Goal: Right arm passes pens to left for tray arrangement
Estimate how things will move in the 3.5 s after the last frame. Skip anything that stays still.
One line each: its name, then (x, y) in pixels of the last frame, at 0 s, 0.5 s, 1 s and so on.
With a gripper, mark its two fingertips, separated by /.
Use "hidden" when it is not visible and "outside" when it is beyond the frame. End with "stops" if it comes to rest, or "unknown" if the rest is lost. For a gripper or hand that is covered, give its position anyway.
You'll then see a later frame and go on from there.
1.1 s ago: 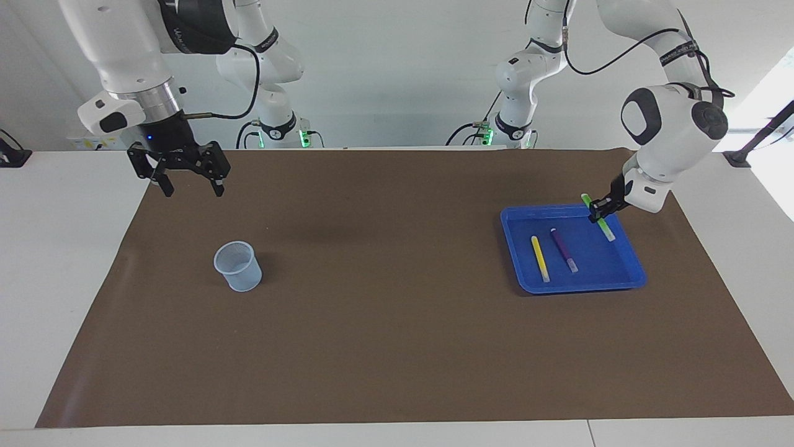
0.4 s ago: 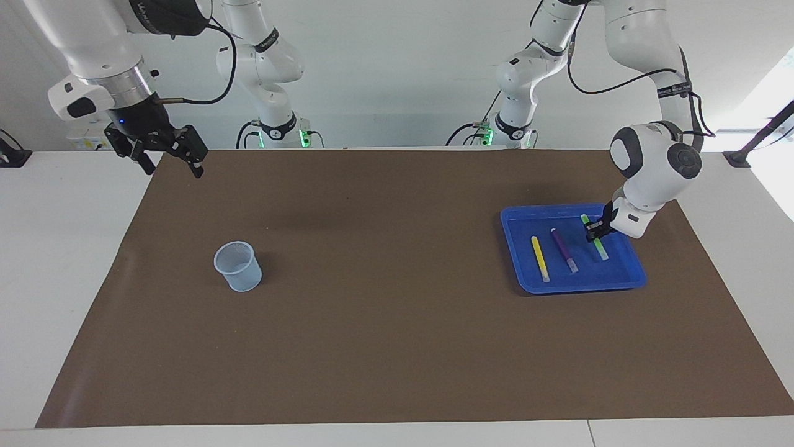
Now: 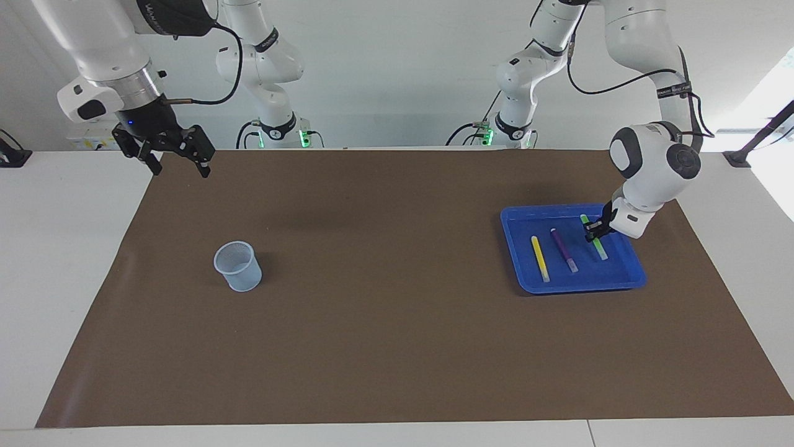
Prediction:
robot's left gripper: (590, 240)/(596, 239) (582, 241)/(608, 235) (584, 243)/(612, 236) (580, 244)/(609, 238) (574, 245)/(603, 240) (559, 239)/(591, 232) (569, 178)/(605, 171) (565, 174)/(603, 168)

